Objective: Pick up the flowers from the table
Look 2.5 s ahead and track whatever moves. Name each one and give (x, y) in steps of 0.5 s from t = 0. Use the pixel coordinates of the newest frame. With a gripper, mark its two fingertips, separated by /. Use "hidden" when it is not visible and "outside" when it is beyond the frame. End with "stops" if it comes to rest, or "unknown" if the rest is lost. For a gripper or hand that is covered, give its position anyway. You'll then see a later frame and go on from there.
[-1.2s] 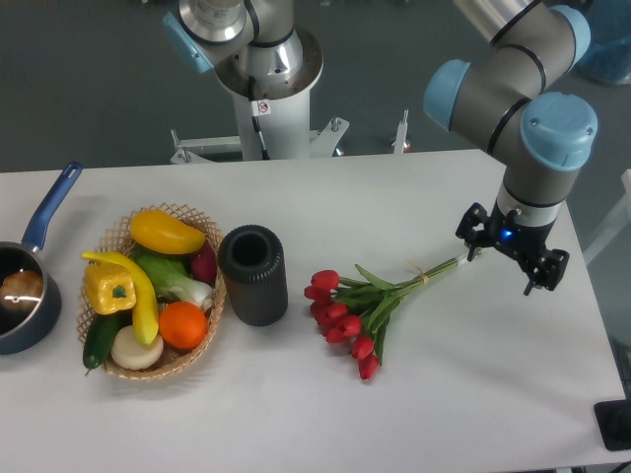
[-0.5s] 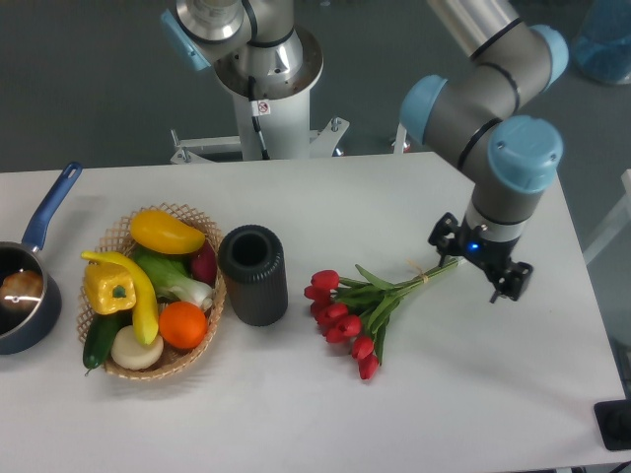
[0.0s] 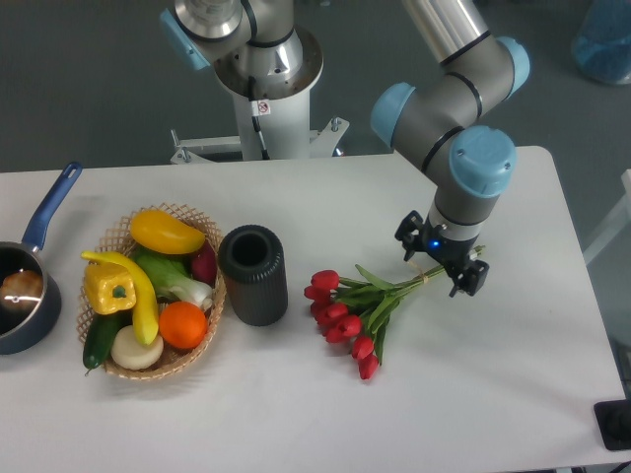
red tulip bouquet: (373, 306) (373, 306) (373, 306) (370, 303) (387, 308) (420, 320)
robot gripper: (406, 260)/(453, 296) (389, 252)/(427, 293) (378, 259)/(410, 299) (384, 272)/(401, 295) (411, 283)/(420, 294) (447, 291)/(457, 301)

